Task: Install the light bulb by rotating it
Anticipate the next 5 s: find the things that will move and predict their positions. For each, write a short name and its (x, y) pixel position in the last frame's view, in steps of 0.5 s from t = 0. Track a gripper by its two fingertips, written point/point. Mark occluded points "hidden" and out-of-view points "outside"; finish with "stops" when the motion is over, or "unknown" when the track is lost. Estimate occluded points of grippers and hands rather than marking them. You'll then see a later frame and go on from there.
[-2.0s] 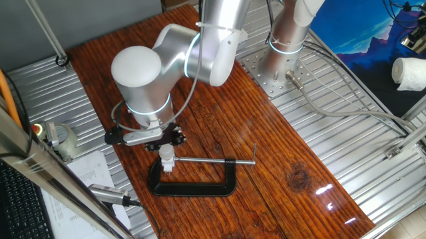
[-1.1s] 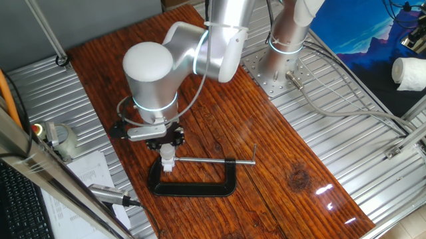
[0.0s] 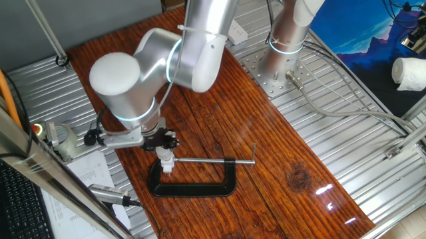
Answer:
gripper: (171, 148)/(157, 150) (170, 149)/(157, 150) (171, 150)/(158, 149) (170, 151)/(158, 148) (170, 152)/(158, 148) (169, 153)/(159, 147) (168, 154)/(160, 146) (167, 155)/(160, 145) stops

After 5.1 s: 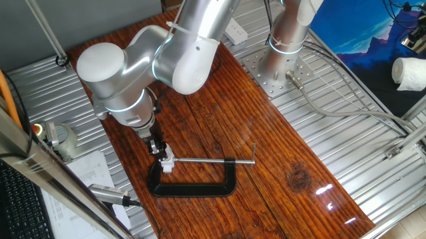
gripper: (165, 156)/(163, 145) (165, 156)/(163, 145) (165, 156)/(163, 145) (165, 156)/(163, 145) (167, 158)/(161, 143) (172, 159)/(155, 140) (177, 153)/(152, 142) (177, 147)/(153, 148) (178, 141)/(152, 154) (178, 138)/(157, 159) (174, 141)/(161, 162)

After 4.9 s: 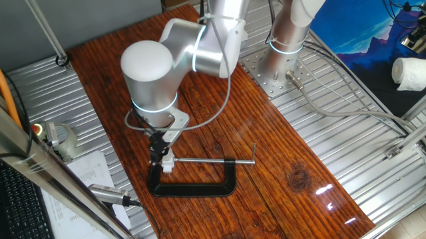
gripper: (175, 141)/(160, 161) (174, 142)/(162, 162) (173, 142)/(160, 162) (171, 142)/(159, 162) (170, 144)/(161, 159) (169, 145)/(162, 157) (169, 146)/(162, 157) (170, 146)/(162, 157) stops

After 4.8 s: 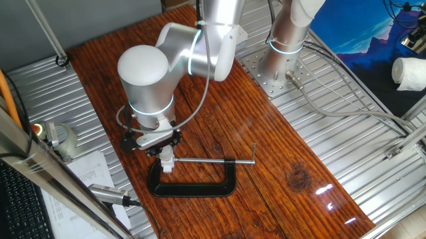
gripper: (172, 149)/(160, 154) (171, 149)/(159, 153) (171, 150)/(157, 152) (170, 151)/(157, 151) (170, 152)/(157, 151) (170, 152)/(157, 150) (170, 153)/(158, 149) (169, 154)/(158, 148) stops

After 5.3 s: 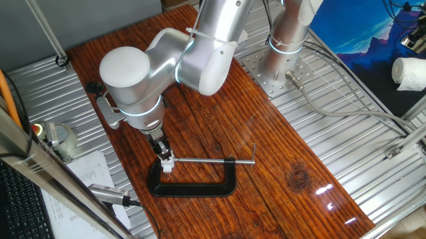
gripper: (166, 156)/(160, 146) (166, 156)/(159, 146) (169, 158)/(154, 142) (171, 157)/(150, 144) (173, 152)/(149, 150) (173, 147)/(150, 155) (174, 144)/(155, 158) (175, 141)/(158, 157) (173, 144)/(161, 157) (172, 146)/(162, 156) (171, 148)/(161, 157)

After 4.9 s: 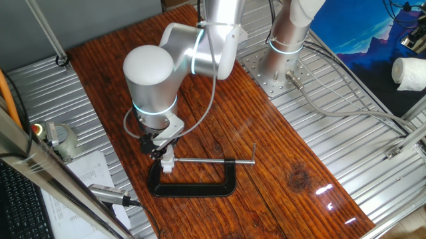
gripper: (171, 148)/(162, 157) (171, 148)/(160, 156) (171, 148)/(159, 155) (171, 149)/(158, 154) (171, 149)/(158, 154) (171, 150)/(158, 153) (171, 152)/(158, 152) (171, 153)/(158, 151) (170, 154)/(158, 150) (169, 155)/(159, 149) (168, 157)/(159, 148)

